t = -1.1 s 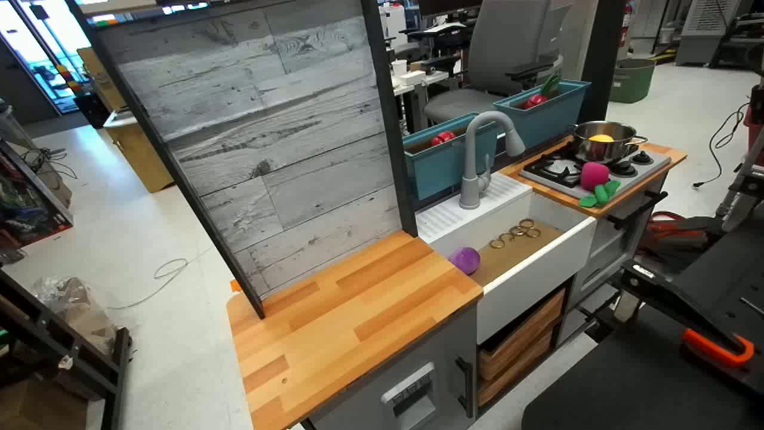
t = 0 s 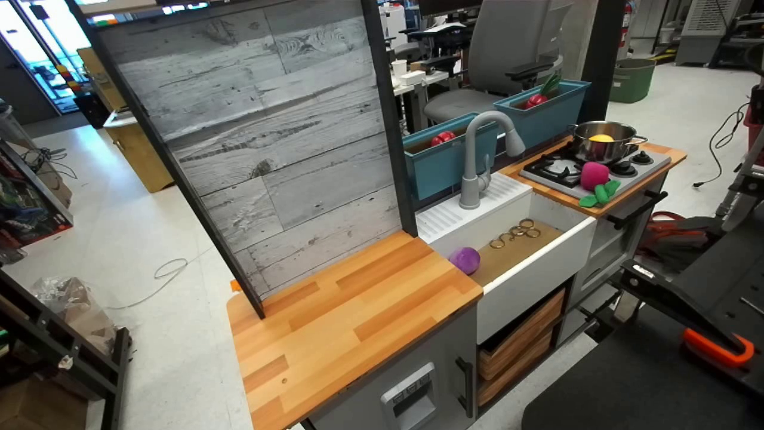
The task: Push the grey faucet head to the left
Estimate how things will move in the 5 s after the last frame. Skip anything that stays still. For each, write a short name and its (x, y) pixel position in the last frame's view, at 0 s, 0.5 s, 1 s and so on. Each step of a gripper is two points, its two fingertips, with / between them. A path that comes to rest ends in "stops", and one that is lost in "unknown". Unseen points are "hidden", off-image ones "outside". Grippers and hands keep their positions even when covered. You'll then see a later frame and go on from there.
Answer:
gripper: outside outside outside outside outside (606, 50)/(558, 65) (582, 96)/(543, 113) (520, 113)/(486, 123) (491, 127)/(459, 135) (503, 137)/(470, 143) (500, 141)/(464, 139)

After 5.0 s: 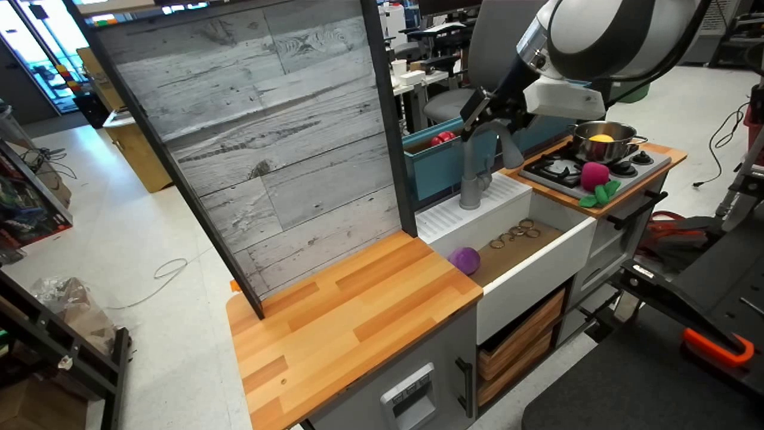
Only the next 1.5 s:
gripper: (500, 141)/(464, 139) (494, 147)/(459, 140) (486, 151)/(451, 146) (499, 156)/(461, 153)

